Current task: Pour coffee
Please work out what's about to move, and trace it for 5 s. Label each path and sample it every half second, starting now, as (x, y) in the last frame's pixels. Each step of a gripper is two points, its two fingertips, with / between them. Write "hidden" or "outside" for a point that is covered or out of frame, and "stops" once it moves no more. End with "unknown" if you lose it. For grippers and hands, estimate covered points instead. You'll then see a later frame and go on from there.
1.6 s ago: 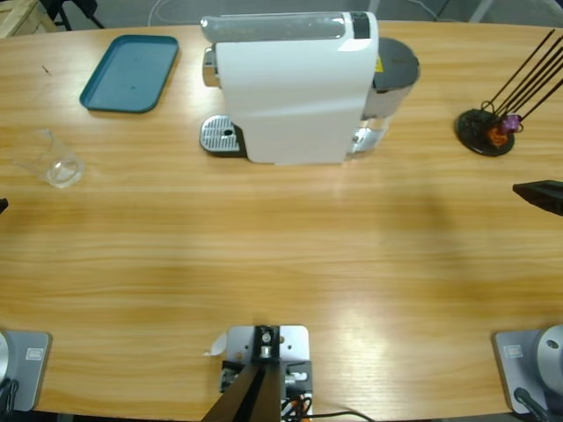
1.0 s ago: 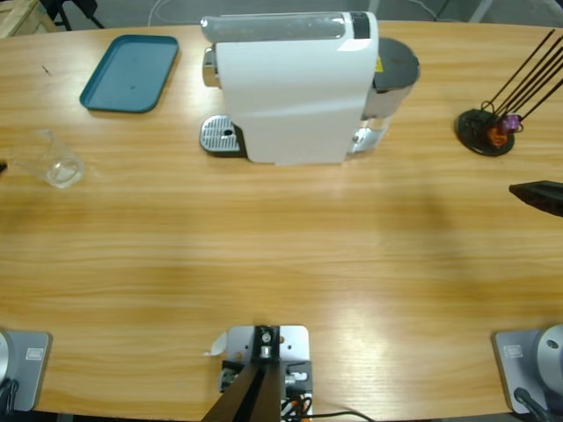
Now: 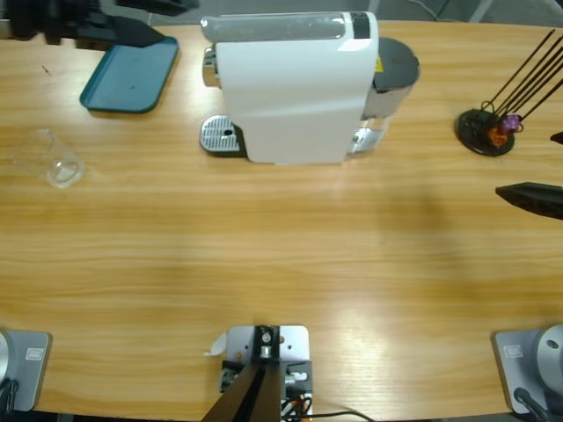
silver coffee machine lever: (273, 27) (273, 27) (273, 27) (273, 27) (274, 26) (309, 11) (340, 12) stops
robot's left gripper: (145, 34)/(173, 5) (180, 37)/(198, 12) (183, 33)/(193, 14) (194, 30)/(194, 30) (190, 19)/(190, 19) outside outside/(154, 48) (42, 108)/(70, 181) (35, 112)/(63, 185) (53, 103)/(80, 173) (62, 94)/(89, 165)
robot's right gripper: (525, 194)/outside (521, 194)/outside (520, 194)/outside (520, 194)/outside (519, 194)/outside (519, 194)/outside (543, 158)/outside (519, 129)/outside (506, 127)/(557, 133) (501, 128)/(525, 131) (510, 132)/(513, 132)

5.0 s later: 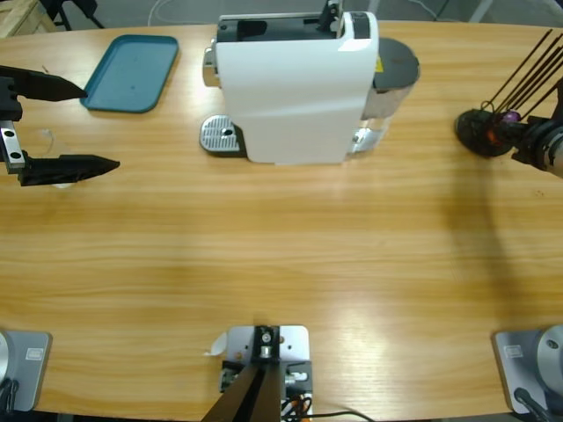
purple coffee capsule: (510, 120) (511, 122) (512, 123) hidden hidden hidden hidden (512, 123) (513, 121) (527, 109) (521, 83)
robot's left gripper: (62, 94)/(89, 165) (65, 96)/(91, 167) (67, 98)/(93, 169) (71, 99)/(97, 170) (85, 108)/(108, 180) (85, 106)/(109, 179) (84, 106)/(109, 179) (85, 106)/(109, 178) (85, 108)/(109, 179) (89, 114)/(113, 185) (93, 108)/(119, 180)
robot's right gripper: (510, 132)/(513, 132) (486, 132)/(541, 138) (498, 130)/(532, 135) (507, 129)/(523, 131) (516, 126)/(521, 126) (506, 126)/(527, 129) (507, 129)/(525, 132) (512, 131)/(524, 133) (520, 129)/(520, 129) (530, 123)/(530, 123) outside

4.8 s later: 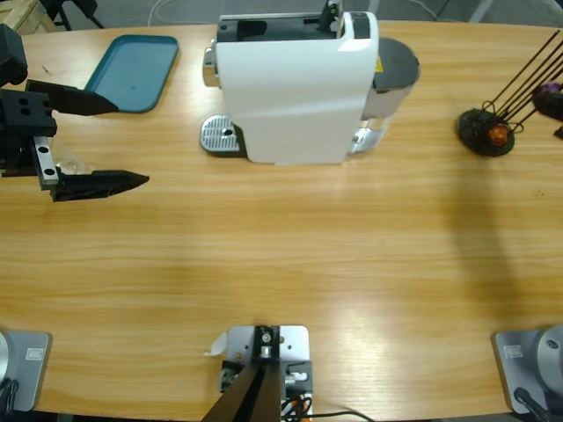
purple coffee capsule: (548, 93) (480, 67) (411, 41) (343, 15) (301, 9) (258, 2) (245, 11) (248, 19) (246, 21) hidden hidden
robot's left gripper: (93, 109)/(118, 181) (94, 110)/(119, 182) (61, 140)/(82, 215) (18, 145)/(39, 228) (9, 164)/(32, 244) (14, 183)/(35, 259) (12, 178)/(36, 255) (6, 163)/(34, 238) (10, 172)/(38, 245) (12, 169)/(40, 241) (0, 171)/(31, 241)
robot's right gripper: (558, 104)/(558, 104) outside (543, 48)/(543, 48) (366, 5)/(366, 5) (218, 4)/(218, 4) outside outside (264, 13)/(264, 13) (252, 37)/outside outside (310, 86)/(310, 86)

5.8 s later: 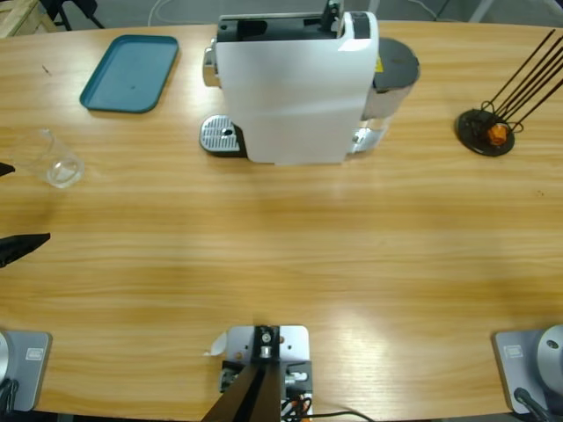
silver coffee machine lever: (340, 12) (340, 12) (340, 12) (337, 12) (331, 11) (325, 10) (314, 9) (289, 12) (274, 19) (272, 23) (273, 27)
robot's left gripper: outside/(16, 245) outside/(12, 250) outside/(12, 250) outside/(12, 250) outside/(12, 249) outside/(11, 248) outside/(11, 247) outside/(11, 247) outside/(11, 247) outside/(11, 247) outside
robot's right gripper: outside outside outside outside outside outside outside outside (241, 6)/(241, 6) (241, 28)/(241, 28) (231, 27)/outside

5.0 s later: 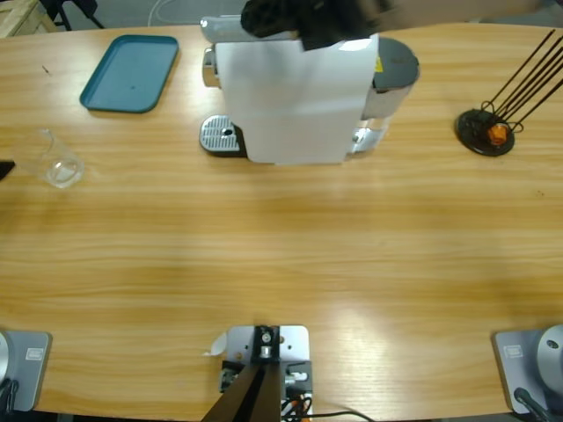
clear glass cup: (48, 158) (48, 158) (48, 158) (46, 158) (45, 156) (57, 148) (116, 125) (174, 103) (200, 105) (208, 111) (209, 114)
robot's left gripper: outside outside outside/(46, 155) (0, 152)/(54, 148) (38, 152)/(38, 152) (47, 135)/(47, 135) (122, 101)/(122, 101) (175, 107)/(175, 107) (201, 99)/(201, 99) (205, 102)/(205, 102) (203, 80)/(214, 129)
robot's right gripper: (231, 27)/outside (327, 93)/(396, 40) (323, 101)/(390, 53) (320, 112)/(386, 66) (310, 120)/(375, 76) (330, 120)/(395, 71) (476, 168)/(531, 101) (518, 217)/outside (512, 223)/(560, 153) (508, 221)/(556, 152) (506, 217)/(555, 149)

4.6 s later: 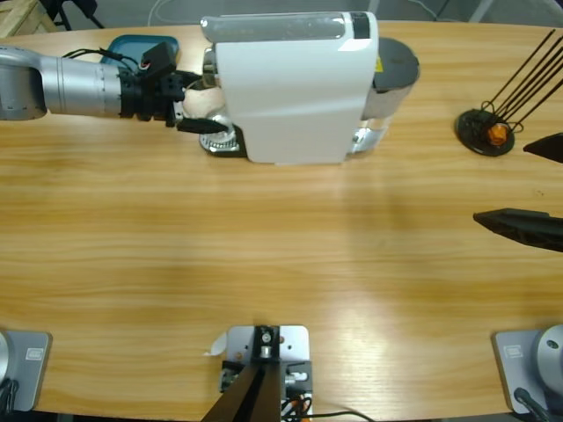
robot's left gripper: (208, 104)/(208, 104) (202, 80)/(213, 128) (164, 74)/(179, 120) (88, 83)/(113, 132) (69, 97)/(102, 147) (83, 108)/(114, 154) (88, 111)/(118, 158) (90, 113)/(119, 159) stops
robot's right gripper: (506, 219)/(555, 151) (506, 217)/(555, 149) (506, 214)/(555, 146) outside outside outside outside outside outside outside outside

